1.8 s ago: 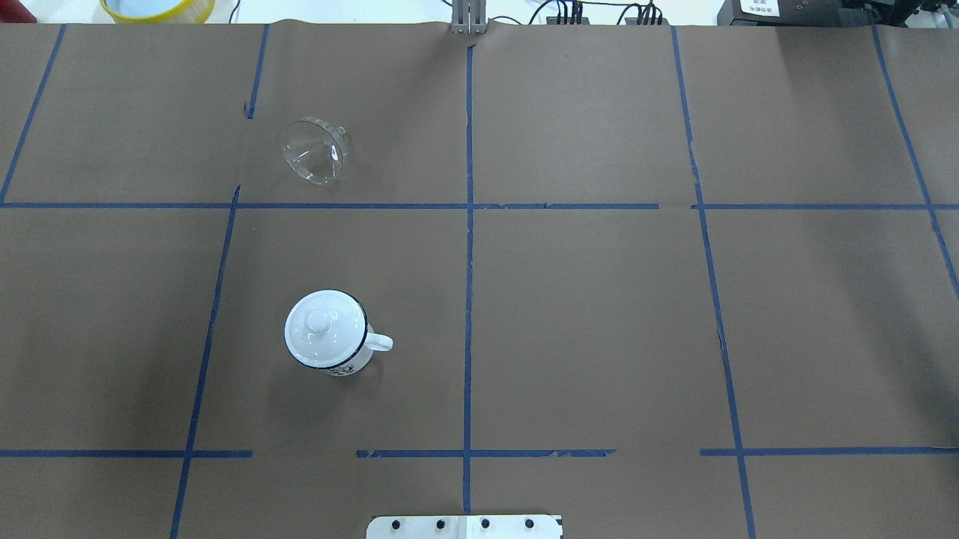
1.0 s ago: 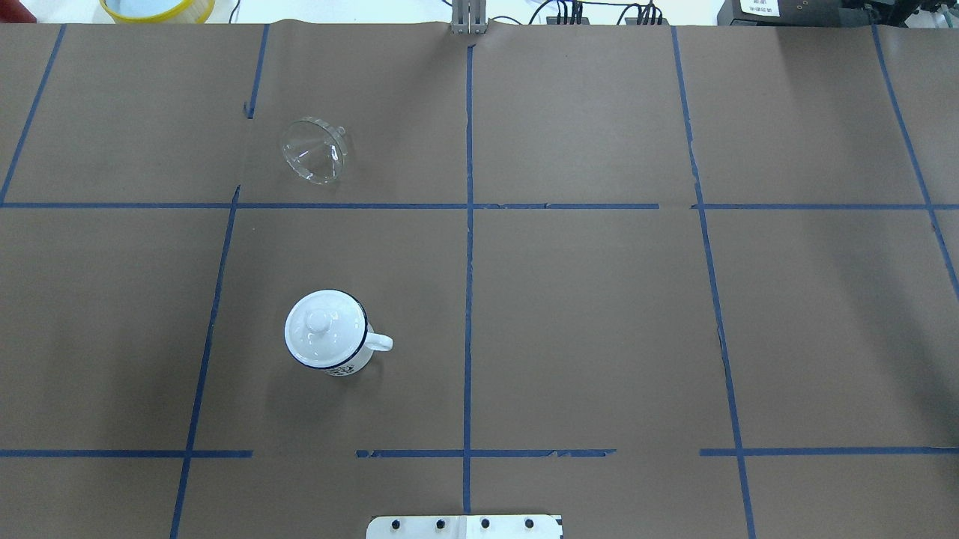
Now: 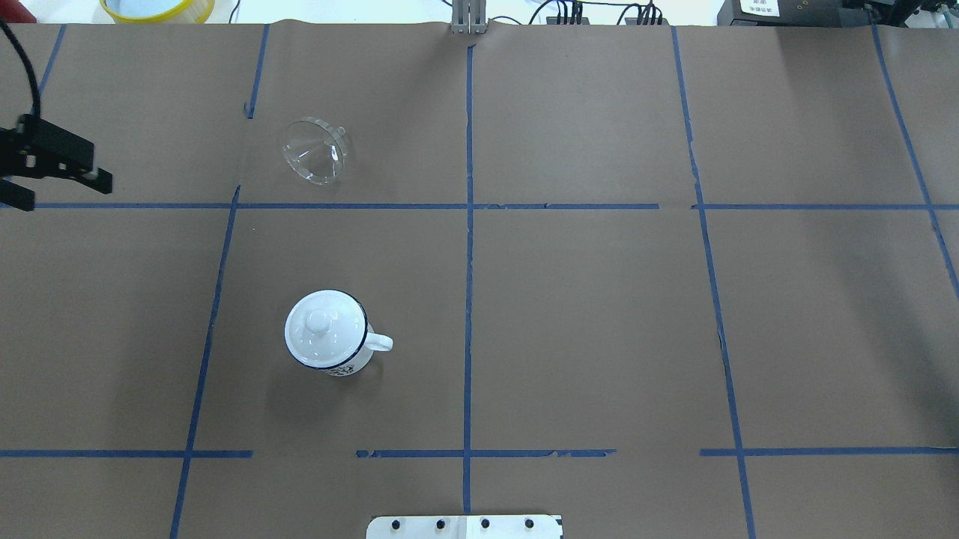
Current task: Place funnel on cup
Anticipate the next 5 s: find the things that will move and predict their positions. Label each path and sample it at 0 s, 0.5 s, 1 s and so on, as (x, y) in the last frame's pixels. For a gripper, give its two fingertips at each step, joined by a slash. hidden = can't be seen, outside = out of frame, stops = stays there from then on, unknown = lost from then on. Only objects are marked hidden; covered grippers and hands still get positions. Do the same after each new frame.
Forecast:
white round lid with knob: (325, 328) (325, 328) (325, 328) (325, 328) (325, 328) (325, 328) (325, 328) (320, 325) (288, 308) (257, 291) (232, 277)
robot's left gripper: (34, 201)/(106, 186) (168, 256)/(243, 239) (249, 285)/(324, 276) (286, 314)/(356, 307) (289, 322)/(352, 315) (295, 324)/(348, 318) (297, 324)/(346, 319) (303, 324)/(341, 320) (305, 314)/(331, 311) (244, 263)/(272, 263) (210, 271)/(237, 272)

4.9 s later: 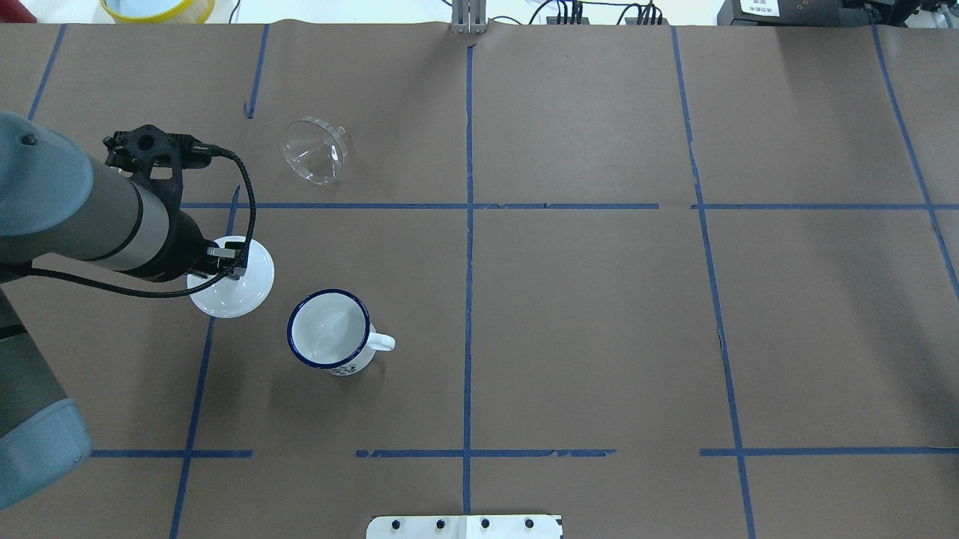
clear funnel: (316, 151) (316, 151) (316, 151) (316, 151) (316, 151) (316, 151) (316, 151) (316, 151) (316, 151) (313, 150) (304, 133)
robot's left gripper: (211, 269)/(238, 271) (226, 271)/(249, 271) (226, 277)/(249, 277) (228, 278)/(250, 278) (212, 278)/(264, 279) (227, 245)/(289, 237) (256, 182)/(309, 150) (291, 164)/(324, 121) (307, 156)/(337, 115) (321, 138)/(335, 119) (329, 100)/(331, 98)

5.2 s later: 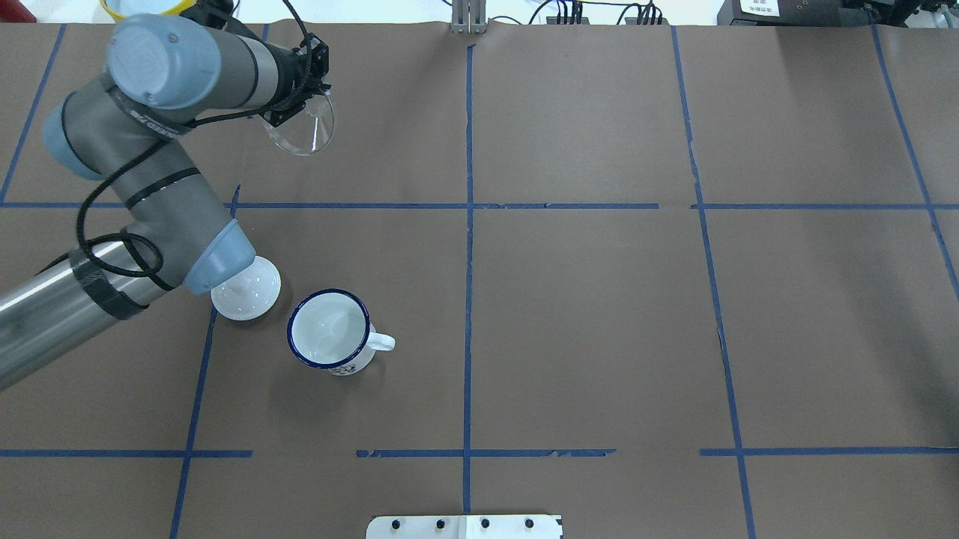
clear funnel: (298, 120) (262, 193) (226, 267) (261, 308) (293, 321) (321, 325) stops
robot's left gripper: (320, 89)/(322, 86) (267, 100)/(270, 97) (268, 230)/(272, 228) (312, 306)/(316, 305) (338, 294)/(342, 293) (339, 300)/(363, 294) (318, 299)/(384, 285) (266, 223)/(341, 210) (85, 101)/(164, 99) outside outside

